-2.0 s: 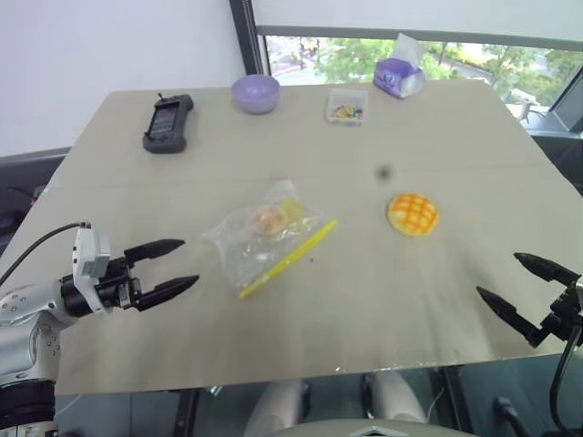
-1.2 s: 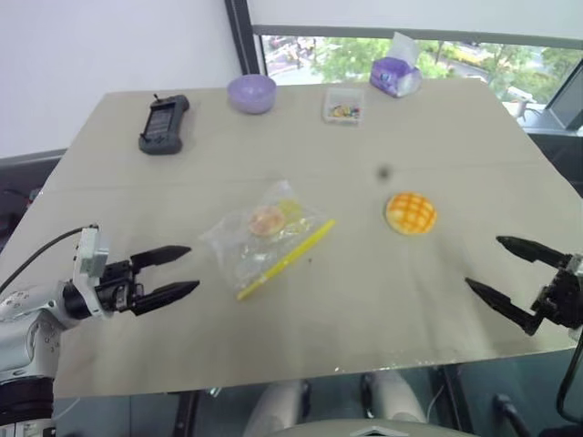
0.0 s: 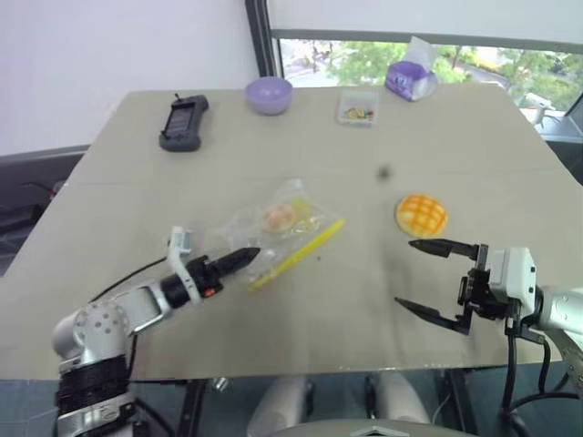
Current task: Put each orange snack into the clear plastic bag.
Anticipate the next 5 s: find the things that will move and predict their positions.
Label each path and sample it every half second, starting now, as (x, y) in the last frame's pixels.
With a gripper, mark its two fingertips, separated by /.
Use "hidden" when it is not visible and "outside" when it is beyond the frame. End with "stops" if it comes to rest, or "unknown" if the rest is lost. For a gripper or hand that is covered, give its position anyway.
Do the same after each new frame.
clear zip bag with yellow seal: (276, 233) (276, 233) (281, 225) (288, 213) (293, 204) (296, 206) (305, 207) (303, 198) (304, 198) (307, 190) (312, 183)
orange crosshatched bun: (421, 216) (421, 216) (414, 213) (412, 212) (412, 211) (411, 211) (406, 208) (407, 208) hidden hidden (407, 208)
small pale orange bun: (279, 219) (279, 219) (282, 214) (294, 205) (306, 194) (315, 191) (324, 188) (320, 185) (320, 184) (327, 180) (332, 174)
left gripper: (258, 249)/(261, 249) (256, 252)/(260, 252) (261, 236)/(263, 236) (275, 216)/(278, 217) (284, 203)/(286, 204) (279, 208)/(286, 212) (260, 213)/(283, 230) (275, 202)/(294, 240) (293, 208)/(308, 249) (293, 204)/(300, 225) (298, 204)/(300, 207)
right gripper: (408, 242)/(394, 298) (415, 238)/(395, 288) (394, 219)/(373, 263) (359, 198)/(348, 236) (349, 194)/(347, 222) (353, 198)/(356, 207) (363, 192)/(365, 198) (360, 188)/(361, 193) (359, 188)/(360, 193) (364, 190)/(364, 195) (374, 183)/(370, 206)

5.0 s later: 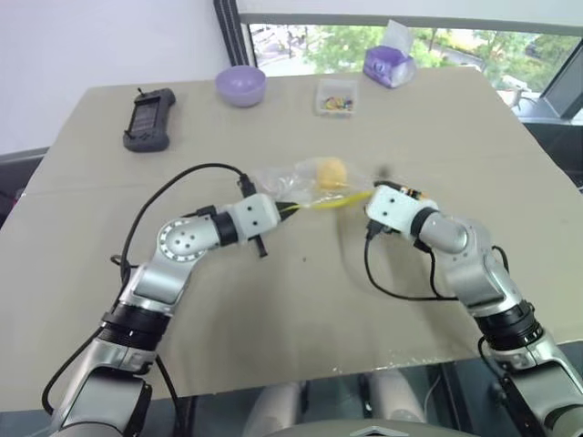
small pale orange bun: (332, 174) (330, 171) (326, 171) (324, 173) (324, 172) (323, 172) (323, 173) (323, 174) (322, 174) stops
left gripper: (298, 204)/(300, 207) (299, 198)/(302, 202) (301, 198)/(304, 203) (294, 211)/(296, 216) (291, 206)/(294, 210) (292, 206)/(295, 211) (292, 208)/(296, 212) (292, 208)/(295, 213) (292, 211)/(296, 216) (292, 215)/(296, 219) (295, 217)/(298, 222)
right gripper: (374, 183)/(370, 206) (363, 184)/(359, 192) (350, 185)/(347, 187) (357, 181)/(353, 185) (356, 196)/(352, 199) (350, 188)/(348, 191) (353, 188)/(350, 191) (353, 189)/(350, 192) (348, 190)/(345, 193) (342, 192)/(339, 194) (337, 197)/(335, 201)

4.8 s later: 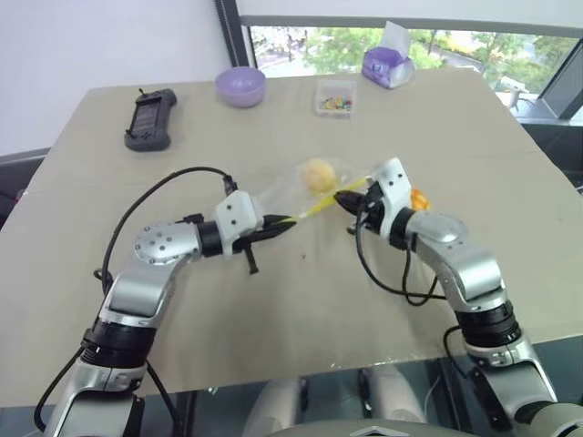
right gripper: (337, 192)/(334, 196) (338, 205)/(335, 208) (339, 201)/(336, 204) (346, 195)/(343, 199) (348, 193)/(346, 197) (346, 192)/(343, 194) (345, 190)/(340, 194) (354, 178)/(335, 200) (356, 171)/(337, 200) (352, 168)/(334, 201) (346, 167)/(328, 197)

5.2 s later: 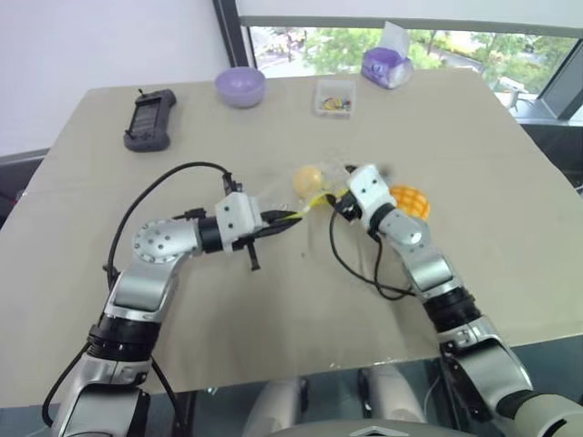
clear zip bag with yellow seal: (302, 185) (308, 184) (331, 180) (326, 198) (331, 201) (333, 195) (336, 192) (339, 188) (335, 186) (327, 188) (322, 188)
small pale orange bun: (309, 181) (319, 179) (350, 176) (346, 199) (355, 209) (352, 202) (353, 195) (354, 188) (345, 185) (336, 185) (331, 185)
left gripper: (299, 213)/(302, 218) (297, 205)/(301, 210) (302, 200)/(306, 206) (292, 217)/(296, 222) (300, 212)/(304, 216) (307, 205)/(310, 210) (312, 201)/(316, 206) (318, 198)/(322, 202) (311, 201)/(315, 205) (303, 204)/(306, 207) (294, 199)/(297, 203)
right gripper: (345, 167)/(326, 195) (368, 160)/(345, 185) (404, 147)/(374, 169) (390, 180)/(365, 212) (380, 175)/(354, 211) (376, 170)/(350, 201) (381, 175)/(359, 197) (386, 180)/(368, 192) (372, 174)/(356, 194) (355, 172)/(342, 201) (353, 174)/(334, 209)

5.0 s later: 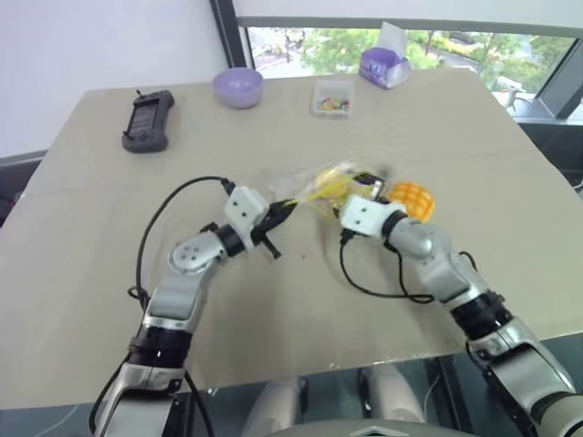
clear zip bag with yellow seal: (322, 188) (319, 181) (323, 175) (325, 176) (325, 181) (324, 185) (311, 188) (309, 192) (305, 194) (308, 187) (315, 176)
orange crosshatched bun: (410, 203) (413, 204) (410, 198) (400, 194) (383, 191) (368, 188) (340, 190) (328, 185) (329, 189) (326, 186) (329, 174)
small pale orange bun: (331, 185) (330, 182) (329, 181) (328, 181) (326, 181) (322, 184) (307, 188) (304, 192) (299, 191) (303, 188) (307, 181)
left gripper: (294, 199)/(297, 203) (279, 178)/(283, 182) (286, 177)/(289, 180) (294, 183)/(297, 187) (305, 195)/(308, 199) (312, 205)/(315, 209) (314, 214)/(317, 219) (312, 219)/(316, 224) (309, 220)/(312, 224) (300, 195)/(304, 199) (290, 165)/(296, 169)
right gripper: (353, 174)/(334, 209) (404, 184)/(373, 216) (421, 192)/(390, 210) (416, 193)/(391, 208) (399, 190)/(382, 206) (385, 188)/(373, 203) (356, 187)/(345, 202) (347, 180)/(337, 197) (348, 185)/(337, 203) (359, 181)/(344, 204) (382, 170)/(361, 194)

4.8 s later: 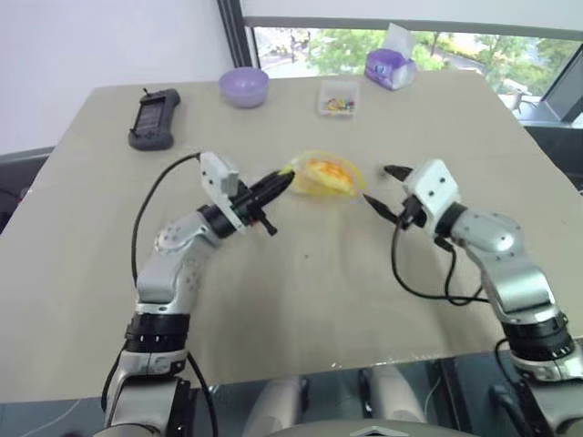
clear zip bag with yellow seal: (314, 178) (315, 173) (312, 174) (310, 175) (310, 176) (308, 178) (302, 178) (350, 124) (365, 124) (352, 178) (341, 209)
orange crosshatched bun: (330, 176) (328, 172) (327, 176) (327, 175) (326, 175) (324, 178) (320, 181) (365, 128) (383, 126) (373, 179) (358, 217)
small pale orange bun: (309, 182) (303, 179) (303, 184) (303, 184) (303, 184) (303, 186) (300, 189) (348, 145) (370, 144) (365, 185) (356, 203)
left gripper: (290, 168)/(295, 172) (291, 160)/(297, 164) (291, 168)/(297, 171) (290, 168)/(295, 171) (290, 169)/(294, 173) (288, 174)/(293, 177) (287, 178)/(292, 181) (318, 112)/(324, 116) (323, 103)/(329, 107) (310, 164)/(314, 169) (304, 203)/(307, 208)
right gripper: (383, 168)/(363, 194) (379, 173)/(359, 195) (363, 178)/(359, 183) (366, 175)/(361, 183) (366, 178)/(359, 190) (358, 174)/(354, 190) (351, 178)/(349, 185) (403, 130)/(402, 136) (425, 122)/(423, 127) (413, 187)/(412, 192) (379, 196)/(371, 214)

